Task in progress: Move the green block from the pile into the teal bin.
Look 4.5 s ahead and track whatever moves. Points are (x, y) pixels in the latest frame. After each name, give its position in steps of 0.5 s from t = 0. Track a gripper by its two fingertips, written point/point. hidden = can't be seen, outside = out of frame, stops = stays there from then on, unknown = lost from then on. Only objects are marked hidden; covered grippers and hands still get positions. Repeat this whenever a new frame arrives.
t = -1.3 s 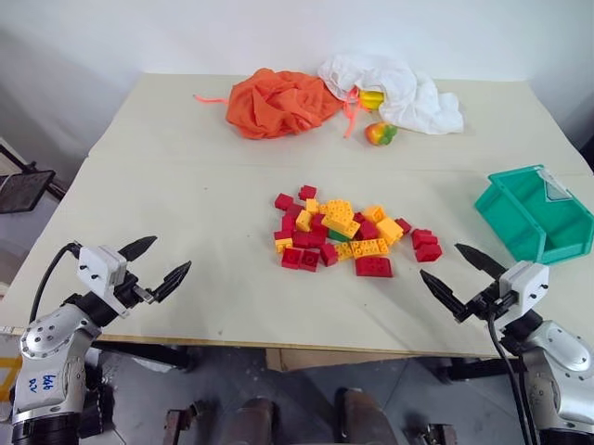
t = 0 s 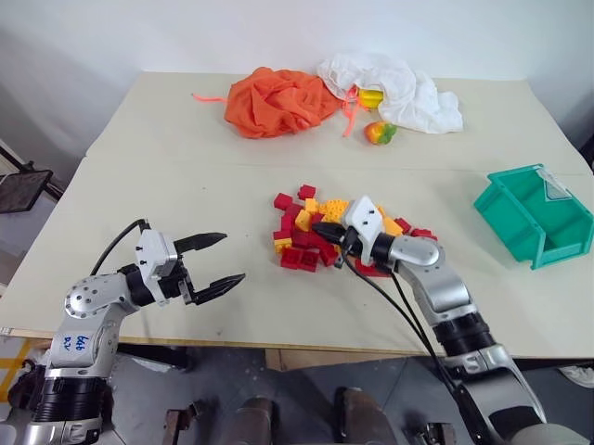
green block: (339, 232) (336, 230) (336, 231) (337, 232) (339, 233) (342, 227) (348, 217) (408, 196) (501, 203) (537, 206)
long yellow block: (341, 222) (332, 197) (335, 193) stops
stepped yellow block: (339, 209) (349, 188) (355, 180) stops
long red block: (373, 267) (370, 266) (374, 279) (380, 292) (385, 305) stops
long yellow block: (369, 248) (366, 248) (369, 262) (376, 274) (383, 286) stops
small red block: hidden (358, 231) (366, 244) (375, 256) (384, 267) stops
left gripper: (227, 235)/(245, 274) (234, 231)/(252, 271) (233, 232)/(252, 271) (227, 234)/(245, 273) (220, 237)/(238, 275) (231, 235)/(248, 274) (243, 232)/(260, 272) (256, 219)/(276, 258) (264, 215)/(282, 255) (265, 216)/(283, 255)
right gripper: (312, 225)/(312, 228) (331, 212)/(331, 215) (347, 216)/(346, 225) (359, 213)/(354, 235) (372, 209)/(362, 245) (354, 203)/(348, 237) (355, 200)/(351, 228) (411, 182)/(407, 203) (496, 185)/(496, 199) (528, 184)/(530, 195)

